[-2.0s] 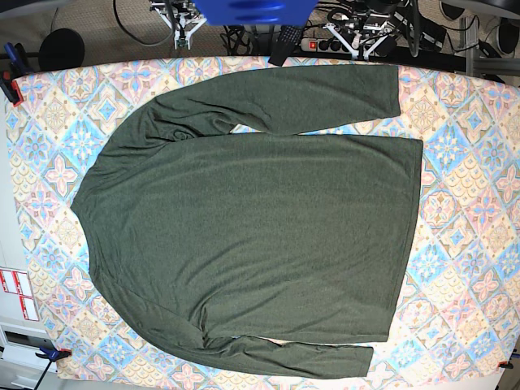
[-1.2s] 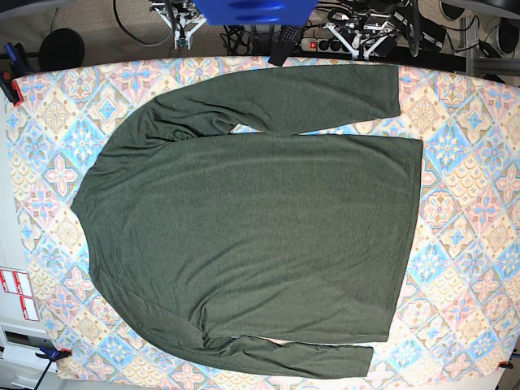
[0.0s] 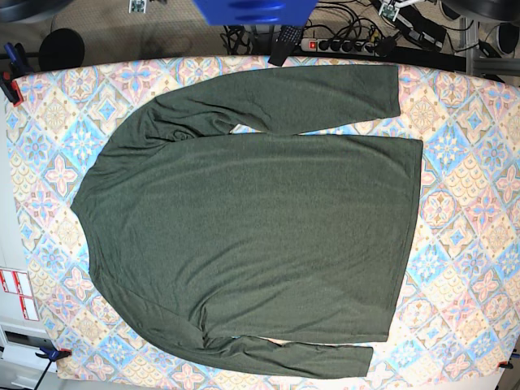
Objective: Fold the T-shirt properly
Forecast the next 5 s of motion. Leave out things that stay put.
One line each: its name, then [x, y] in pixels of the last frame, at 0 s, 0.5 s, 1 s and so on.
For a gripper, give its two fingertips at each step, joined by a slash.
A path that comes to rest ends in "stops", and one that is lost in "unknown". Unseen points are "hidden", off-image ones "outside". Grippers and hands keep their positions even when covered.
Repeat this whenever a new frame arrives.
robot's left gripper: outside [402, 37]/[400, 37] [414, 86]/[406, 86] [403, 95]/[385, 97] [382, 80]/[364, 80] [377, 83]/[376, 83] [376, 92]/[374, 92] stops
robot's right gripper: outside [140, 13]/[139, 13] [134, 36]/[133, 36] [134, 37]/[133, 37] [134, 36]/[133, 36] [134, 37]/[133, 37] [136, 66]/[126, 65] [138, 107]/[127, 105] [123, 131]/[104, 121] [124, 140]/[109, 128] [124, 142]/[109, 129]

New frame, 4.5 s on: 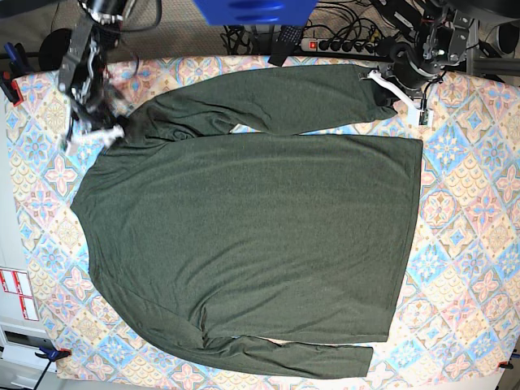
dark green long-sleeved T-shirt: [253, 223] [253, 223] [253, 223] [252, 222] [246, 219] [240, 234] stops
robot's left gripper: [375, 96]/[373, 96] [374, 95]/[372, 95] [374, 95]/[372, 95] [376, 96]/[375, 96] [384, 93]/[383, 93] [409, 166]/[408, 165] [403, 173]/[402, 173] [398, 152]/[377, 152] [415, 138]/[387, 140] [387, 135]/[382, 135] [388, 131]/[386, 131]
robot's right gripper: [124, 140]/[109, 128] [124, 142]/[109, 129] [148, 145]/[137, 139] [133, 132]/[132, 131] [112, 123]/[111, 122] [110, 151]/[109, 151] [117, 157]/[116, 156] [118, 157]/[117, 157] [117, 157]/[116, 157] [118, 157]/[117, 157] [117, 153]/[117, 152]

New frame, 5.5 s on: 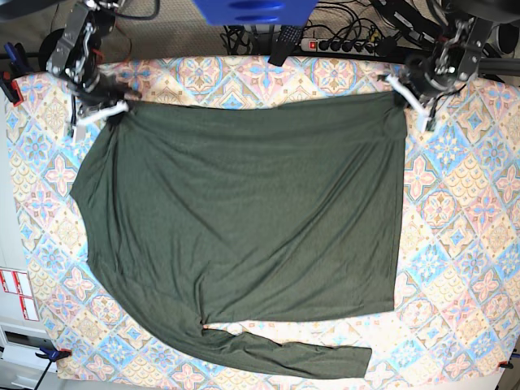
dark green long-sleeved T-shirt: [242, 219] [243, 208] [245, 232] [248, 239] stops
robot's left gripper: [397, 93]/[395, 92] [424, 108]/[422, 108] [417, 171]/[415, 171] [425, 203]/[423, 204] [401, 193]/[399, 193] [423, 162]/[403, 161] [416, 160]/[396, 162] [407, 157]/[388, 159] [397, 162]/[396, 162] stops
robot's right gripper: [124, 111]/[123, 111] [117, 120]/[116, 119] [118, 168]/[117, 168] [126, 188]/[125, 188] [131, 191]/[125, 188] [126, 183]/[117, 178] [122, 185]/[114, 181] [127, 175]/[118, 170] [113, 169]/[103, 162] [119, 160]/[109, 152] [116, 172]/[108, 161]

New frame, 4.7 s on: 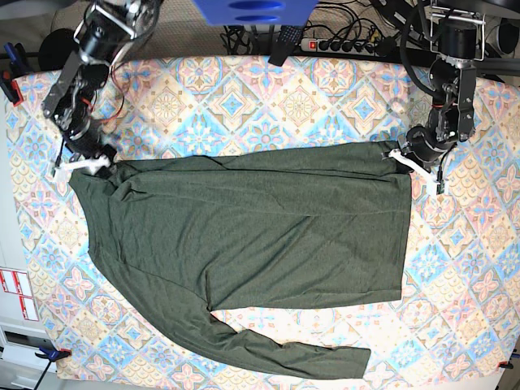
dark green long-sleeved T-shirt: [248, 241] [248, 241] [248, 233] [249, 213] [250, 193] [257, 179] stops
robot's left gripper: [396, 162]/[395, 163] [396, 162]/[395, 162] [401, 156]/[400, 156] [417, 136]/[416, 136] [421, 101]/[420, 101] [440, 98]/[438, 98] [441, 96]/[430, 94] [453, 116]/[433, 115] [461, 182]/[441, 184] [438, 232]/[418, 237] [430, 222]/[411, 227]
robot's right gripper: [115, 170]/[105, 160] [121, 183]/[113, 173] [112, 165]/[111, 163] [97, 140]/[96, 139] [102, 106]/[101, 105] [103, 91]/[102, 90] [98, 89]/[93, 82] [75, 102]/[69, 95] [84, 145]/[79, 138] [113, 165]/[105, 159] [131, 163]/[121, 159]

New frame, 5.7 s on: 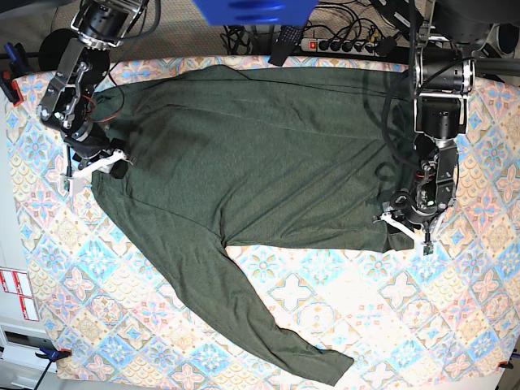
dark green long-sleeved T-shirt: [255, 178] [253, 176] [255, 176] [256, 172] [257, 172] [257, 171] [258, 171] [258, 171] [259, 165] [255, 158] [250, 152]
robot's left gripper: [403, 217]/[383, 221] [380, 208]/[378, 209] [405, 204]/[403, 205] [417, 197]/[415, 197] [420, 196]/[418, 196] [419, 196]/[417, 196] [419, 197]/[417, 198] [419, 198]/[417, 198] [429, 185]/[427, 185] [434, 175]/[432, 175] [428, 161]/[426, 161]
robot's right gripper: [129, 166]/[119, 162] [118, 187]/[107, 184] [129, 209]/[117, 211] [123, 223]/[109, 224] [126, 222]/[109, 224] [130, 210]/[113, 211] [129, 205]/[126, 206] [135, 206]/[133, 206] [121, 183]/[119, 184] [104, 164]/[102, 164] [87, 150]/[85, 150]

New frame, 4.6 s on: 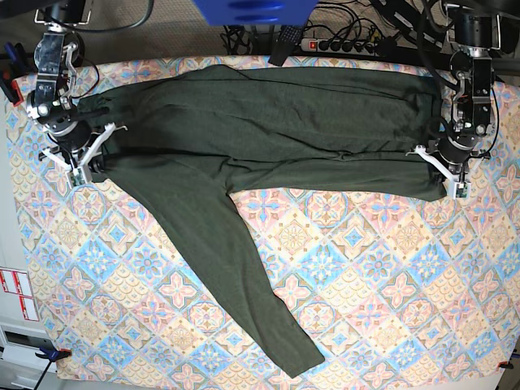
dark green long-sleeved T-shirt: [254, 157] [249, 150] [249, 147] [248, 146] [248, 146] [248, 146] [248, 146] [248, 146] [249, 146] [251, 143] [253, 135]
robot's left gripper: [432, 172]/[430, 172] [432, 157]/[430, 157] [434, 147]/[432, 147] [430, 130]/[429, 129] [433, 129]/[413, 123] [434, 142]/[413, 141] [431, 158]/[402, 159] [420, 167]/[390, 166] stops
robot's right gripper: [100, 159]/[98, 160] [85, 147]/[83, 148] [83, 138]/[82, 138] [95, 125]/[88, 128] [103, 137]/[91, 142] [137, 213]/[126, 220] [161, 220]/[145, 227] [172, 207]/[156, 212] [194, 204]/[179, 209] [199, 203]/[197, 204] [214, 170]/[212, 171]

